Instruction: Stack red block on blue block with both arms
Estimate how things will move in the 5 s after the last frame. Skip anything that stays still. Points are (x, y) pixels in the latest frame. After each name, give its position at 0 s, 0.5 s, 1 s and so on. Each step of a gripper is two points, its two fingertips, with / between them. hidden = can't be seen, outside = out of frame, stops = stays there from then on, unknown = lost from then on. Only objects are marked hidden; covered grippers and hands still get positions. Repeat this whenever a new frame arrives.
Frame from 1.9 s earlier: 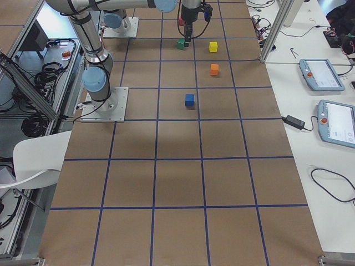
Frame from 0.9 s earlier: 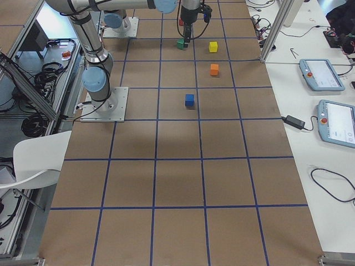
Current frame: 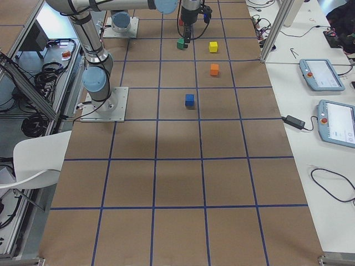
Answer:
red block: (182, 21) (182, 21) (182, 21) (182, 21) (182, 21) hidden hidden hidden hidden (195, 50) (195, 53)
robot's left gripper: outside/(183, 2) (181, 10)/(181, 17) (182, 14)/(182, 21) (183, 16)/(182, 23) (183, 19)/(182, 23) (185, 17)/(184, 21) (188, 14)/(188, 18) (194, 18)/(195, 22) (197, 34)/(198, 39) (196, 48)/(197, 52) (196, 55)/(197, 59)

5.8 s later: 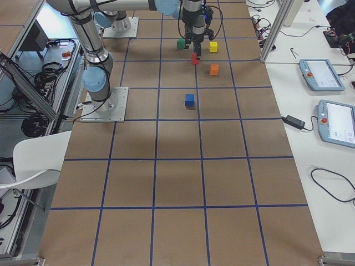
robot's left gripper: (196, 51)/(198, 58) (201, 28)/(203, 35) outside/(200, 7) outside outside outside outside outside outside stops
robot's right gripper: (187, 37)/(187, 48) (188, 39)/(188, 50) (195, 41)/(197, 51) (199, 40)/(201, 50) (198, 41)/(199, 50) (197, 46)/(198, 55) (195, 49)/(197, 58) (194, 50)/(196, 59) (194, 52)/(195, 60) (194, 54)/(195, 60) (196, 50)/(197, 55)

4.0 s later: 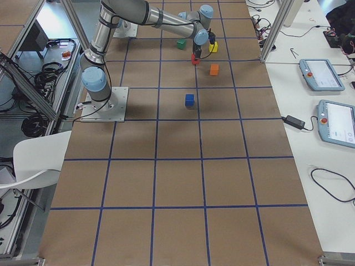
red block: (195, 59) (196, 58) (198, 61) (200, 65) (201, 73) (197, 88) (194, 92) (192, 93) stops
robot's right gripper: (194, 52)/(195, 60) (194, 55)/(195, 60) (196, 50)/(197, 55) (201, 51)/(202, 57) (201, 69)/(202, 76) (197, 83)/(197, 90) (194, 87)/(194, 94) (191, 88)/(192, 95) (190, 89)/(190, 96) stops

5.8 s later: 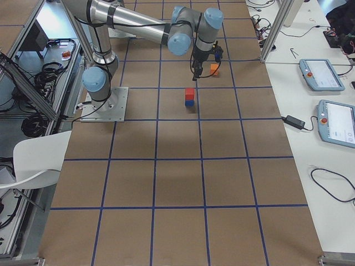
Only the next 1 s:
robot's right gripper: (194, 68)/(195, 80) (196, 44)/(196, 55) (189, 40)/(189, 51)

